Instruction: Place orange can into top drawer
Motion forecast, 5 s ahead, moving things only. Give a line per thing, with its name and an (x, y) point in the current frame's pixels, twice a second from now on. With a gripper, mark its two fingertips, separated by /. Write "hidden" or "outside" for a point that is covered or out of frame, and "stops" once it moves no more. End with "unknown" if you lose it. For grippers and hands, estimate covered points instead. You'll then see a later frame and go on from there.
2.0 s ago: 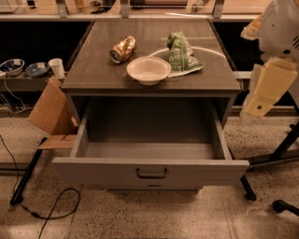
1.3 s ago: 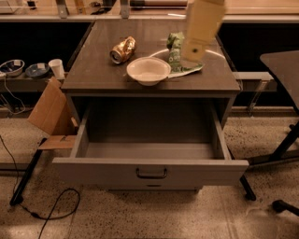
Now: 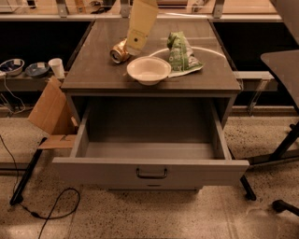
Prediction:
robot gripper: (133, 53)/(138, 0) (106, 40)/(119, 0) (79, 28)/(100, 0) (62, 24)/(98, 0) (58, 26)/(100, 1) (54, 30)/(110, 18) (57, 38)/(115, 30) (60, 48)/(119, 39) (62, 57)/(123, 49) (67, 54)/(127, 46) (72, 50)/(131, 43)

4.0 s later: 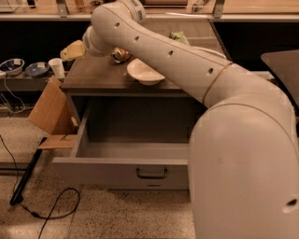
crushed orange can: (123, 49) (123, 49) (123, 49) (123, 49) (123, 49) (123, 49) (121, 49) (121, 47) (121, 42) (123, 37) (130, 41)
robot gripper: (62, 57)/(123, 49) (67, 54)/(127, 46) (72, 50)/(131, 43) (78, 49)/(135, 43) (86, 52)/(139, 46) (92, 56)/(141, 50) (99, 58)/(136, 53) (108, 56)/(131, 52) (110, 51)/(131, 47) (112, 47)/(135, 43) (117, 52)/(143, 46)

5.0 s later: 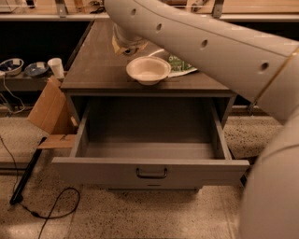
crushed orange can: (130, 41) (137, 53) (143, 64) (147, 72) (147, 71) (149, 79) (154, 92) (156, 109) (147, 120) (137, 124) (128, 125)
robot gripper: (117, 52)/(143, 46) (126, 64)/(147, 54) (135, 76)/(150, 61) (140, 84)/(151, 66) (140, 84)/(151, 65) (142, 93)/(153, 73) (147, 107)/(157, 87) (149, 121)/(159, 103) (140, 130)/(150, 114) (130, 133)/(140, 119) (121, 133)/(132, 119)

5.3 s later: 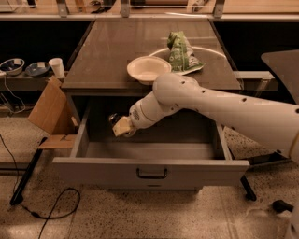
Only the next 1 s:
robot gripper: (115, 133)/(126, 119) (113, 135)/(124, 122) (111, 137)/(123, 125)

